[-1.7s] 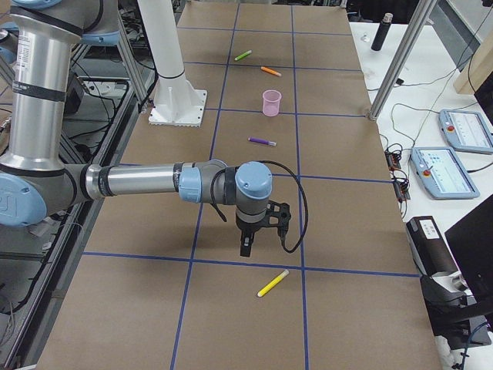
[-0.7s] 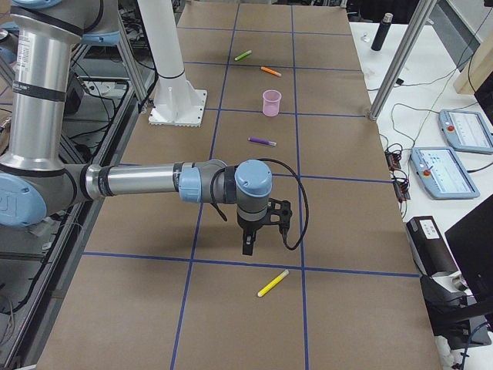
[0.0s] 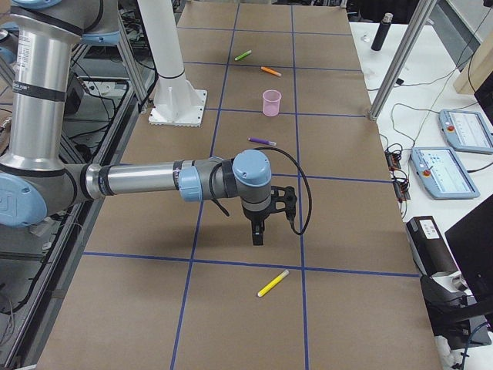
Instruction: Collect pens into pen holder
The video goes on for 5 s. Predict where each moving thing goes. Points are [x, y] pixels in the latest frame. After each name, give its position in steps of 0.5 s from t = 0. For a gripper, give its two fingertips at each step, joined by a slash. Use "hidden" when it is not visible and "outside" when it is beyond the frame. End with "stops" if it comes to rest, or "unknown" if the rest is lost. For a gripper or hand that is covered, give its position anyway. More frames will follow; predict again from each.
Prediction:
green pen: [243, 55] [243, 55] [243, 55] [243, 55] [243, 55] [243, 55] [243, 55] [243, 55] [242, 55] [244, 54] [255, 47]
robot's left gripper: outside [274, 8]/[280, 11] [260, 28]/[267, 33] [249, 44]/[256, 50] [245, 48]/[253, 55] [245, 49]/[252, 56] [245, 51]/[252, 57] [247, 53]/[251, 57] [247, 54]/[250, 56] [248, 54]/[249, 56] [250, 51]/[251, 52]

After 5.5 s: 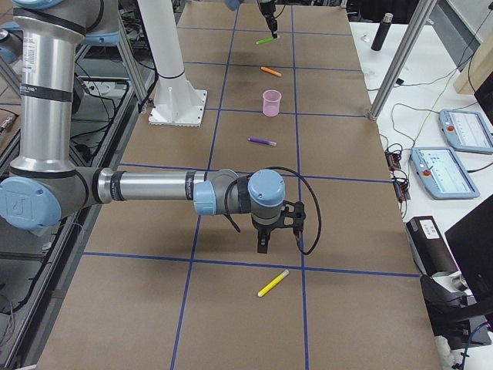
green pen: [267, 40] [279, 40] [290, 39] [302, 39] [301, 49] [299, 59] [298, 69] stops
robot's left gripper: [276, 39]/[277, 40] [301, 30]/[301, 31] [313, 28]/[313, 28] [311, 34]/[311, 35] [308, 48]/[308, 48] [307, 64]/[306, 65] stops
robot's right gripper: [266, 220]/[264, 247] [270, 234]/[270, 261] [271, 258]/[278, 284] [271, 266]/[284, 289] [271, 266]/[286, 287] [270, 268]/[285, 288] [272, 270]/[288, 289] [272, 271]/[285, 287] [272, 272]/[284, 286] [273, 274]/[282, 285] [273, 276]/[280, 284]

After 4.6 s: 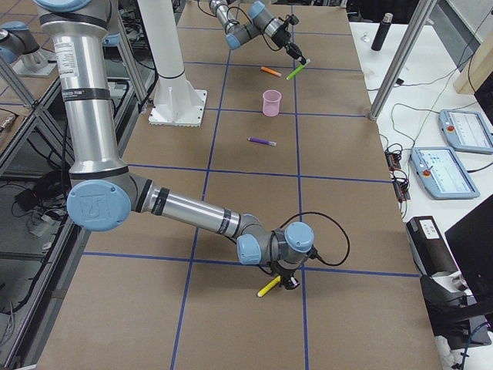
green pen: [298, 70] [298, 70] [298, 70] [292, 75] [285, 82] [281, 87] [279, 92] hidden hidden hidden hidden
yellow pen: [273, 283] [273, 281] [273, 279] [277, 264] [283, 245] [284, 235] [285, 228] [289, 196] [294, 152] [297, 113] [290, 100]
robot's left gripper: [306, 64]/[306, 65] [307, 64]/[306, 65] [306, 64]/[306, 65] [305, 66]/[304, 66] [293, 78]/[292, 78] [286, 84]/[285, 85] [286, 88]/[285, 89] [286, 88]/[284, 90] [284, 75]/[279, 79] [291, 59]/[289, 65] [292, 54]/[288, 61]
robot's right gripper: [273, 274]/[281, 285] [273, 276]/[280, 284] [275, 275]/[278, 279] [282, 259]/[284, 263] [289, 240]/[291, 244] [292, 227]/[293, 232] [292, 224]/[293, 229] [294, 212]/[295, 217] [302, 165]/[303, 169] [302, 108]/[302, 112] [291, 89]/[291, 92]

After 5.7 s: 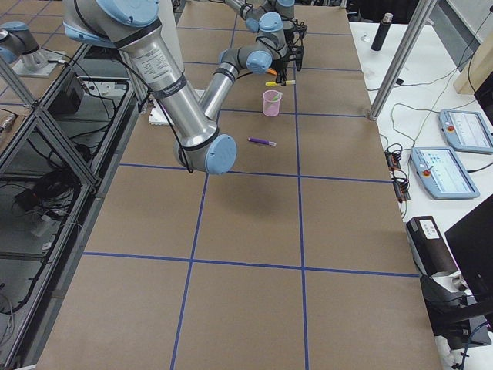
robot's left gripper: [291, 58]/[287, 65] [292, 61]/[288, 68] [290, 63]/[286, 71] [285, 69]/[281, 76] [282, 69]/[278, 76] [280, 69]/[276, 76] [276, 71]/[272, 77] [275, 73]/[272, 78] [272, 73]/[271, 74] [269, 65]/[269, 67] [272, 62]/[271, 64]

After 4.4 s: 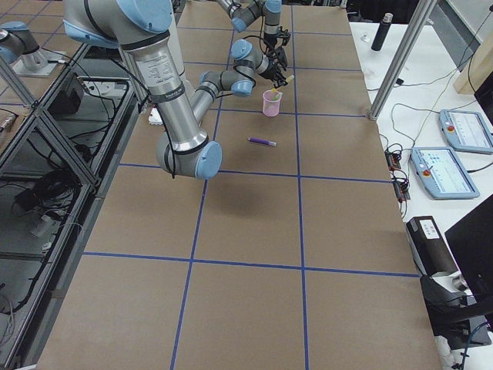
yellow pen: [283, 83] [280, 88] [277, 93] [274, 98] hidden hidden hidden hidden hidden hidden hidden
orange pen: hidden hidden hidden [278, 58] [287, 54] [296, 49] [291, 54] [287, 58] stops
robot's left gripper: [269, 67]/[268, 68] [272, 62]/[271, 64] [273, 62]/[272, 63] [279, 60]/[278, 61] [294, 51]/[293, 52] [300, 51]/[300, 51] [294, 57]/[293, 56] stops
robot's right gripper: [286, 82]/[286, 84] [283, 88]/[284, 90] [281, 87]/[282, 92] [279, 75]/[283, 90] [284, 90]/[285, 105] [283, 119]/[281, 133] [278, 133]/[274, 146] [273, 135]/[269, 148] [268, 136]/[265, 147] [267, 139]/[264, 147] [266, 141]/[264, 147]

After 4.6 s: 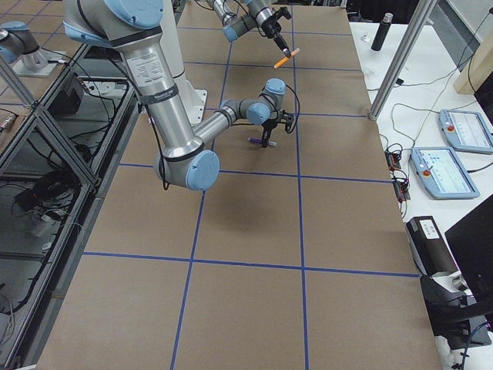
orange pen: [287, 59] [287, 60] [287, 61] [287, 62] hidden [283, 84] [279, 89] [276, 95] [274, 98] stops
purple pen: [262, 141] [264, 137] [266, 134] [271, 128] [282, 116] [293, 106] [301, 100] [308, 93] [310, 87] [306, 81] [303, 76]
robot's left gripper: [291, 59]/[291, 58] [291, 59]/[290, 58] [291, 59]/[291, 59] [290, 65]/[289, 65] [289, 76]/[289, 75] [291, 80]/[291, 80] [289, 84]/[288, 84] [287, 85]/[286, 85] [287, 82]/[283, 82] [292, 65]/[289, 65] [304, 39]/[303, 42]
robot's right gripper: [267, 139]/[264, 147] [266, 141]/[264, 147] [266, 141]/[265, 144] [275, 127]/[274, 130] [286, 115]/[285, 118] [296, 105]/[296, 108] [305, 99]/[305, 102] [313, 89]/[314, 92] [317, 87]/[318, 90] [316, 80]/[316, 83] [306, 75]/[306, 78]

